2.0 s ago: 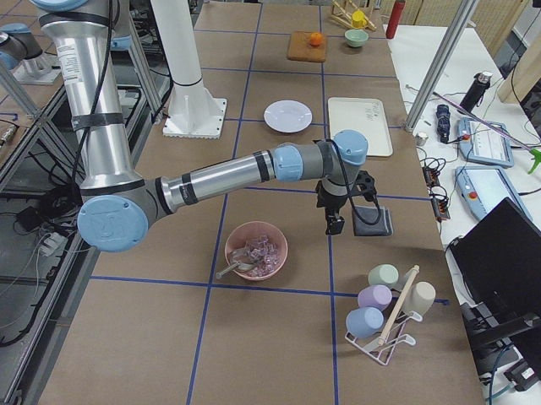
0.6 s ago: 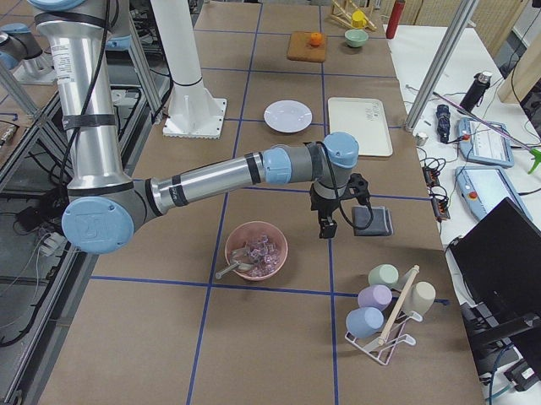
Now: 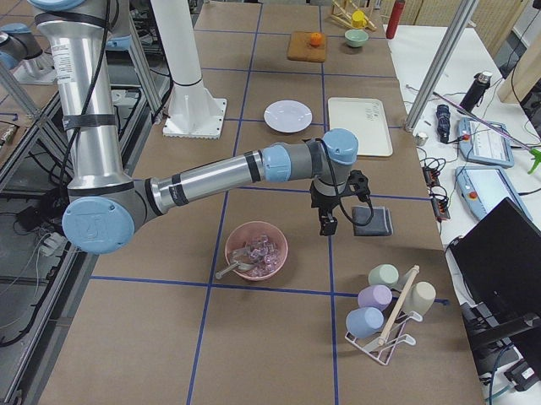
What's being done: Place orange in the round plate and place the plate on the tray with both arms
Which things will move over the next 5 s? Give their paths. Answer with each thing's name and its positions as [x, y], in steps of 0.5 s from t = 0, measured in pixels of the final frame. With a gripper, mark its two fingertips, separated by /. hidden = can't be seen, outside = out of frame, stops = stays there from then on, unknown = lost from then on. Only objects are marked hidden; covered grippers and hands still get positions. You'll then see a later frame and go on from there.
orange: [315, 39] [315, 39] [315, 39] [315, 39] [315, 39] [315, 39] [315, 39] [315, 41] [316, 47] [317, 54] [309, 75]
robot's left gripper: [311, 0]/[307, 7] [314, 17]/[310, 25] [320, 26]/[315, 34] [320, 33]/[315, 40] [319, 37]/[314, 44] [319, 38]/[314, 45] [318, 40]/[313, 47] [317, 41]/[313, 47] [318, 43]/[315, 48] [318, 52]/[318, 56] [309, 77]/[309, 82]

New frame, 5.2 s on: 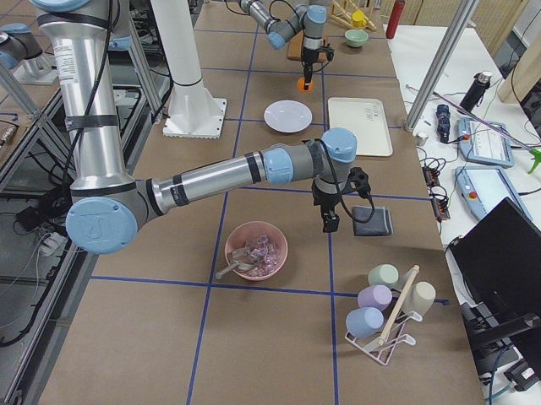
orange: [305, 84] [299, 94] [293, 103] [287, 113] stops
robot's left gripper: [305, 86]/[305, 91] [293, 107]/[293, 114] [288, 112]/[288, 120] [287, 113]/[287, 121] [288, 110]/[289, 120] [295, 98]/[295, 107] [301, 77]/[301, 84] [303, 70]/[302, 76] stops
robot's right gripper: [317, 206]/[326, 230] [317, 205]/[325, 230] [316, 205]/[325, 230] [317, 205]/[326, 229] [318, 199]/[326, 222] [315, 177]/[319, 199] [304, 141]/[304, 161] [296, 129]/[295, 149] [297, 121]/[293, 141] [292, 119]/[288, 138] [287, 118]/[283, 137]

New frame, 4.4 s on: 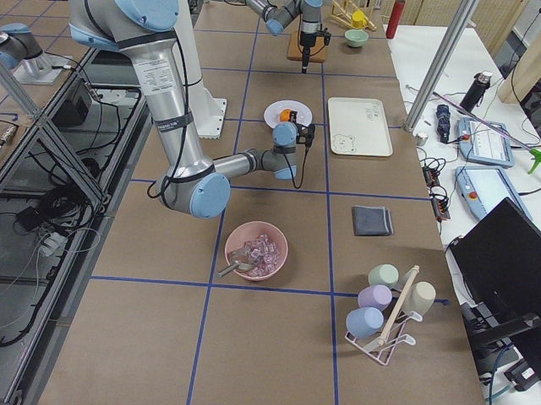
orange: [287, 117] [287, 117] [287, 117] [287, 116] [289, 114] [290, 111] [296, 107] [309, 102] [323, 102] [340, 110] [357, 117]
round white plate: [287, 116] [288, 116] [288, 116] [288, 116] [289, 113] [290, 110] [295, 107] [305, 103] [318, 103] [335, 110] [352, 117]
robot's right gripper: [294, 120]/[290, 139] [288, 117]/[284, 136] [285, 117]/[281, 135] [284, 115]/[280, 133] [284, 116]/[281, 127] [283, 119]/[283, 120] [286, 112]/[286, 113] [293, 107]/[293, 108] [310, 108]/[310, 109] [329, 110]/[329, 111] [337, 116]/[337, 117]

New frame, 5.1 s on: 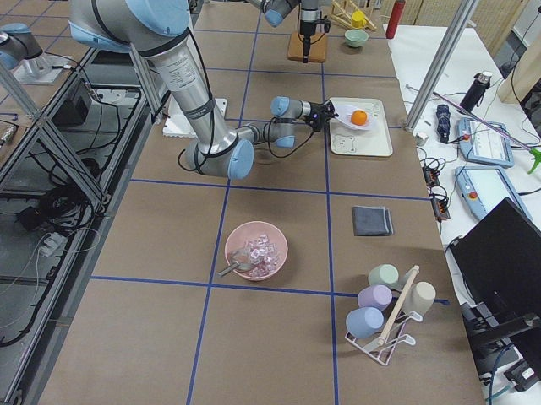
robot's left gripper: [305, 59]/[304, 65] [305, 59]/[304, 65] [305, 59]/[304, 66] [305, 60]/[304, 66] [306, 59]/[305, 66] [311, 51]/[310, 57] [319, 31]/[315, 38] [323, 8]/[317, 17] [320, 0]/[315, 8] outside/[312, 7] outside/[307, 5]
robot's right gripper: [338, 116]/[337, 117] [341, 117]/[340, 119] [340, 111]/[332, 124] [325, 107]/[316, 124] [322, 119]/[315, 139] [333, 151]/[330, 174] [336, 185]/[340, 209] [336, 218]/[349, 243] [326, 220]/[340, 245] [324, 221]/[337, 247] [323, 221]/[336, 246]

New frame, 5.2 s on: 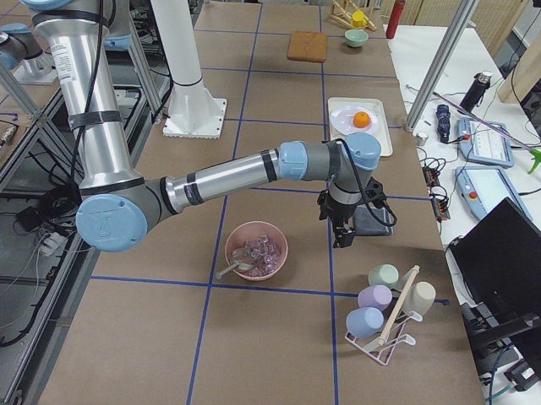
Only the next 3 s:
robot's right gripper: [323, 221]/[336, 246] [322, 220]/[335, 246] [322, 220]/[335, 246] [319, 221]/[332, 247] [316, 223]/[328, 249] [314, 226]/[326, 252] [312, 229]/[324, 255]

